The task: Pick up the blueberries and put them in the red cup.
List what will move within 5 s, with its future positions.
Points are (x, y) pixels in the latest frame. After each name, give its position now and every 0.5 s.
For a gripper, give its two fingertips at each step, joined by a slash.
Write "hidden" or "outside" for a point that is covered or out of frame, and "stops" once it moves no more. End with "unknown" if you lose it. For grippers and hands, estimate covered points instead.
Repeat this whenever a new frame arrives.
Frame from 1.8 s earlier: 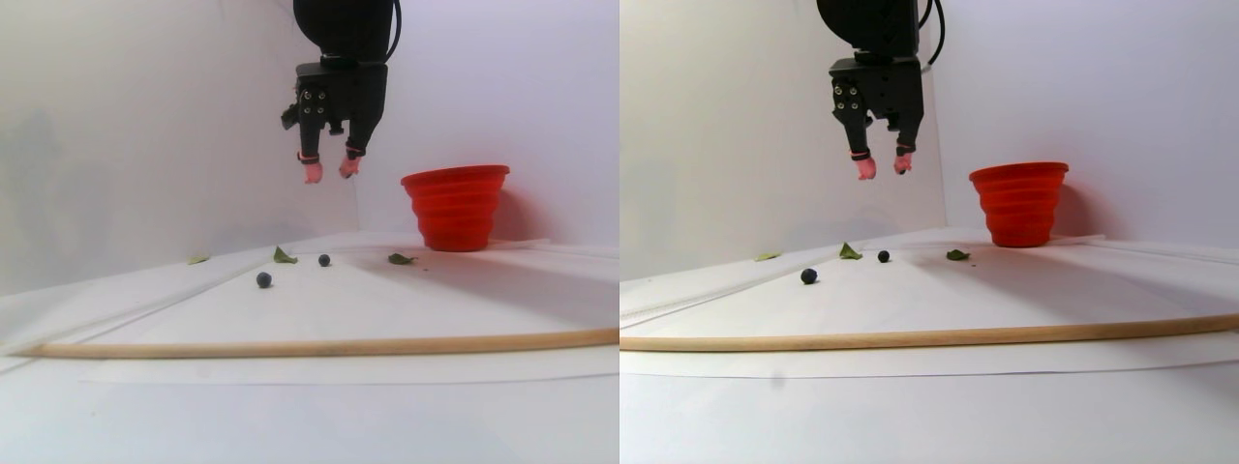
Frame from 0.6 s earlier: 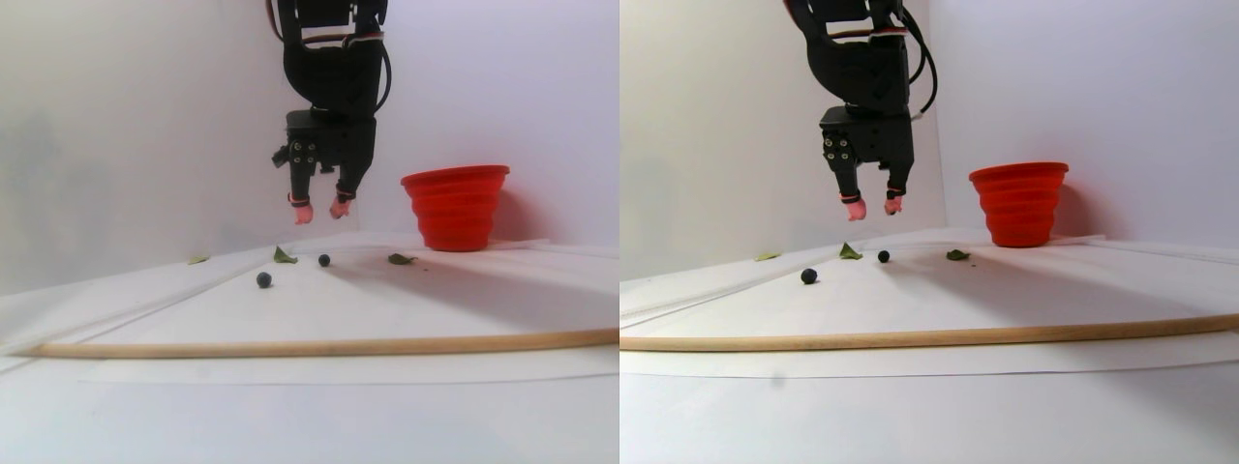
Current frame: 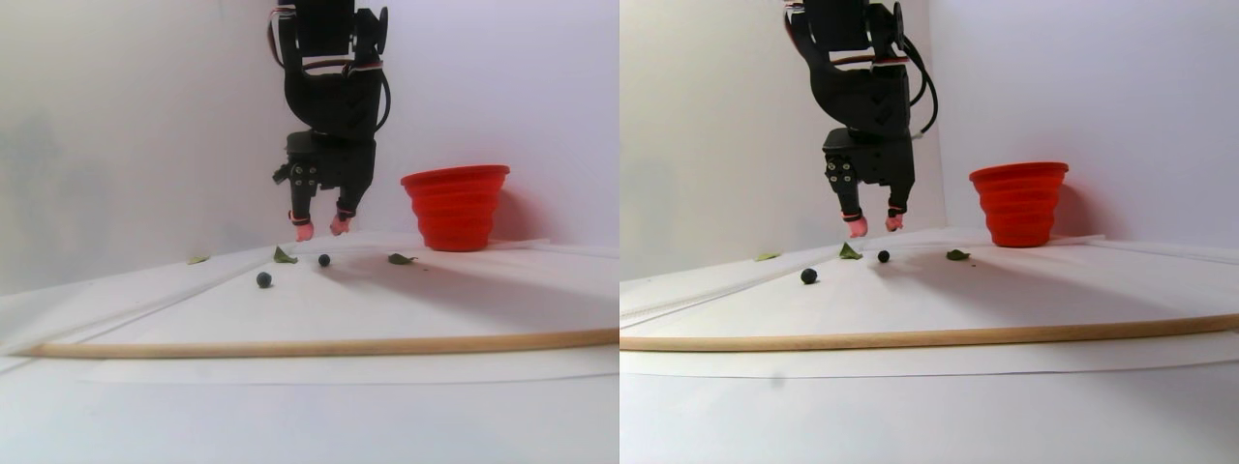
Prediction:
blueberry: (323, 259) (323, 259) (323, 259) (323, 259) (323, 259) (323, 259) (327, 258) (332, 255) (338, 249) (348, 227) (361, 213)
black gripper with pink fingertips: (306, 238)/(337, 232) (310, 246)/(341, 240) (311, 252)/(341, 246) (310, 256)/(339, 251) (310, 257)/(339, 251) (310, 262)/(338, 256) (314, 263)/(339, 257) (321, 260)/(343, 254) (328, 253)/(347, 247) (337, 231)/(358, 225) (351, 217)/(371, 211)

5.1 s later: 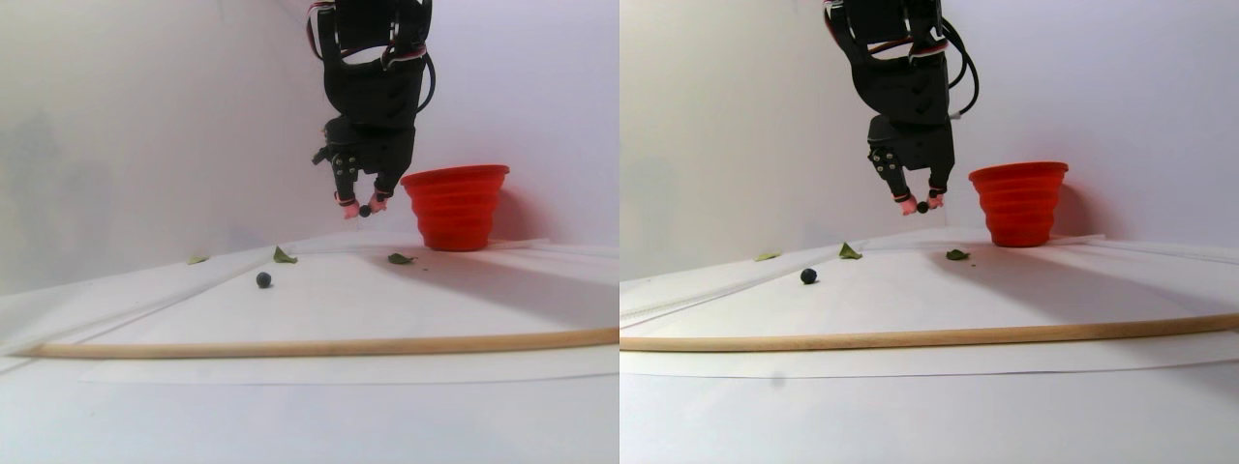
blueberry: (364, 211) (375, 188) (391, 180) (406, 165) (422, 144) (434, 133) hidden hidden hidden hidden hidden
black gripper with pink fingertips: (354, 215)/(374, 209) (363, 192)/(384, 185) (380, 184)/(401, 176) (396, 169)/(417, 163) (413, 148)/(433, 142) (422, 137)/(443, 130) (416, 142)/(443, 133) (400, 144)/(428, 136) (372, 150)/(402, 143) (340, 162)/(370, 156) (309, 174)/(340, 168)

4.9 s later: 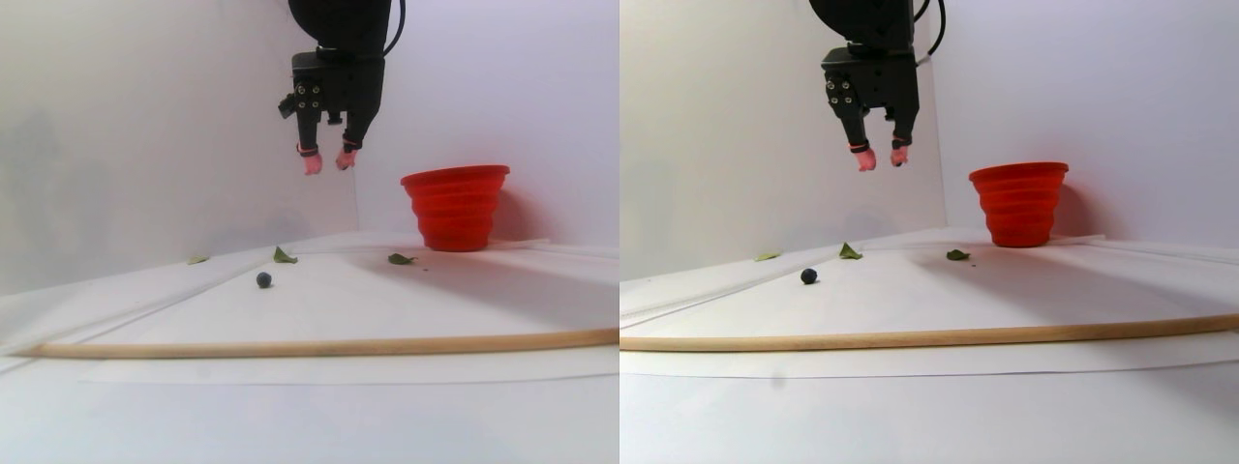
black gripper with pink fingertips: (314, 172)/(345, 166) (289, 182)/(322, 177) (267, 191)/(301, 188) (252, 201)/(288, 197) (247, 211)/(284, 206) (245, 232)/(283, 225) (242, 253)/(282, 245) (242, 264)/(282, 256) (245, 271)/(283, 263) (246, 278)/(283, 270) (246, 284)/(282, 275)

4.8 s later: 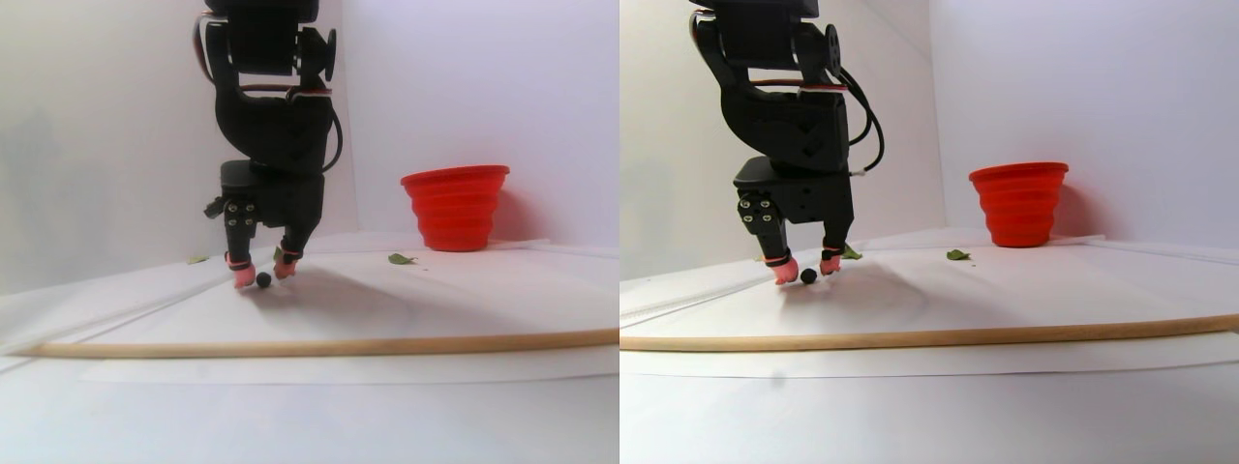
blueberry: (263, 280) (263, 280) (263, 280) (270, 275) (287, 262) (304, 248) (322, 230) (344, 215) (359, 207) (375, 193) (392, 182)
black gripper with pink fingertips: (246, 284)/(283, 275) (247, 284)/(280, 275) (249, 284)/(278, 275) (257, 279)/(283, 269) (274, 265)/(300, 257) (291, 252)/(316, 244) (309, 234)/(334, 226) (331, 218)/(357, 211) (345, 211)/(370, 203) (361, 196)/(386, 189) (379, 185)/(403, 179)

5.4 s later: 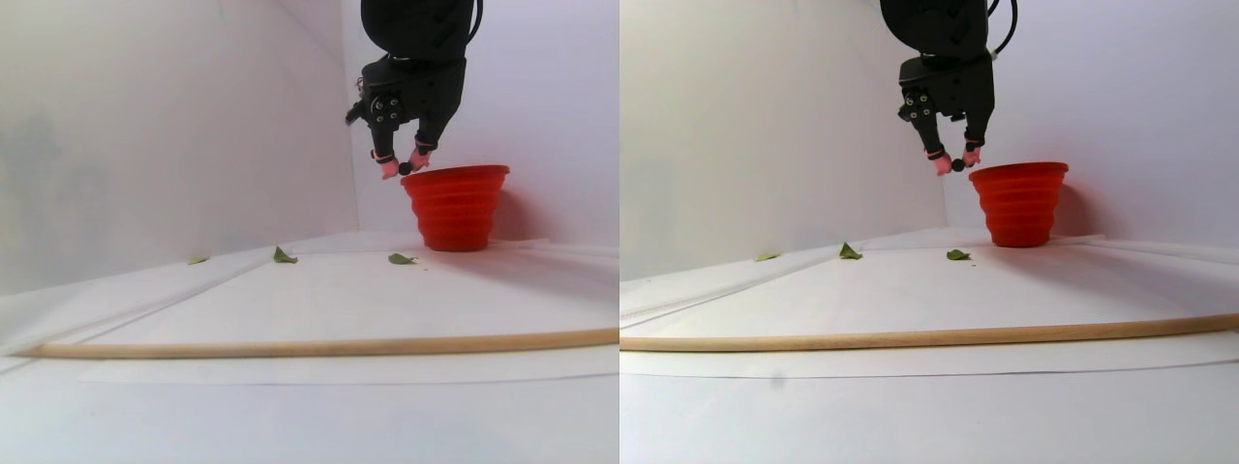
blueberry: (405, 168) (416, 149) (428, 131) (438, 135) hidden hidden hidden hidden hidden hidden hidden
black gripper with pink fingertips: (393, 172)/(416, 164) (405, 153)/(428, 145) (416, 135)/(439, 127) (428, 139)/(450, 131) (429, 145)/(456, 136) (422, 146)/(454, 137) (412, 145)/(445, 137) (393, 126)/(426, 120) (376, 108)/(410, 104) (364, 95)/(399, 94) (354, 85)/(389, 85)

